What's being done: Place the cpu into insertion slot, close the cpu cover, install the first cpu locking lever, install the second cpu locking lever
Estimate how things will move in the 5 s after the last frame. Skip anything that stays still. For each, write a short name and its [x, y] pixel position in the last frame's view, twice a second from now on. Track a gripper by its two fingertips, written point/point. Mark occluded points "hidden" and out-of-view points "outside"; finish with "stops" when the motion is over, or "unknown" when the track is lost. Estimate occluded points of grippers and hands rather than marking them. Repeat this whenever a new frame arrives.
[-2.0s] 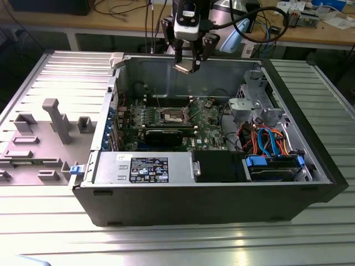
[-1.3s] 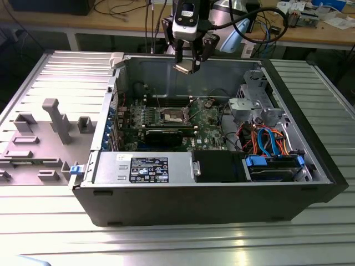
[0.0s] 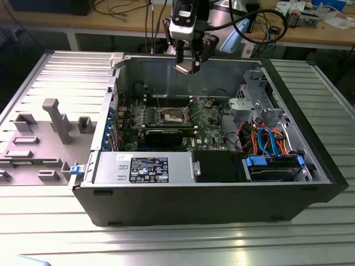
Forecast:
silver square CPU chip: [185, 67] [184, 69] [184, 70] [184, 70] [184, 70] [184, 71] [185, 71] [184, 73] [184, 75] [184, 77] [184, 79]
gripper: [194, 72]/[180, 64] [192, 74]/[180, 66] [192, 76]/[180, 68] [192, 77]/[180, 68] [192, 77]/[180, 68] [192, 77]/[180, 68] [192, 77]/[180, 68] [191, 80]/[180, 71] [191, 82]/[180, 73] [190, 84]/[181, 74] [190, 85]/[181, 76]

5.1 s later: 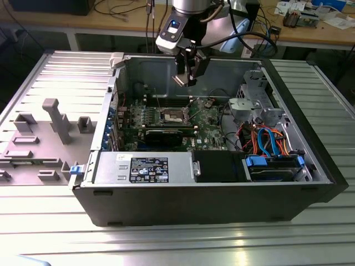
silver square CPU chip: [184, 79] [184, 79] [184, 80] [183, 81] [183, 83] [182, 85] [182, 88] [181, 90] [180, 92] [178, 94] [177, 94]
gripper: [190, 85]/[181, 76] [190, 85]/[181, 76] [190, 85]/[181, 76] [189, 88]/[181, 78] [189, 90]/[181, 80] [187, 91]/[179, 82] [187, 94]/[179, 84] [186, 97]/[179, 87] [184, 101]/[177, 91] stops

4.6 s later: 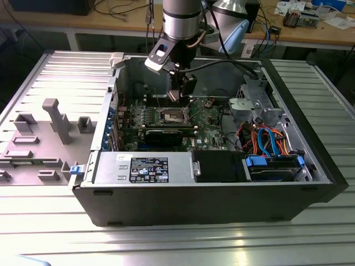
silver square CPU chip: [177, 94] [177, 94] [177, 94] [177, 95] [177, 95] [177, 95] [177, 96] [177, 96] [177, 98] [177, 101] [177, 104]
gripper: [182, 101]/[176, 91] [182, 101]/[176, 91] [181, 102]/[176, 91] [181, 102]/[176, 92] [181, 102]/[176, 92] [181, 103]/[176, 92] [181, 103]/[177, 93] [181, 103]/[177, 93] [180, 106]/[177, 95] [179, 108]/[177, 98] [178, 111]/[177, 101]

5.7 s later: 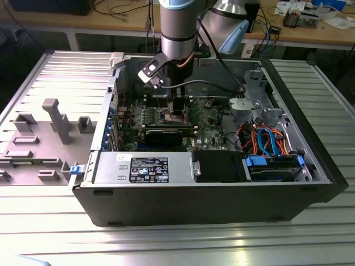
gripper: [177, 114]/[177, 103] [177, 114]/[177, 104] [177, 114]/[177, 104] [177, 114]/[177, 104] [177, 115]/[177, 105] [176, 116]/[176, 105] [176, 116]/[175, 105] [176, 116]/[175, 106] [175, 118]/[175, 107] [174, 120]/[174, 109] [174, 121]/[174, 110]

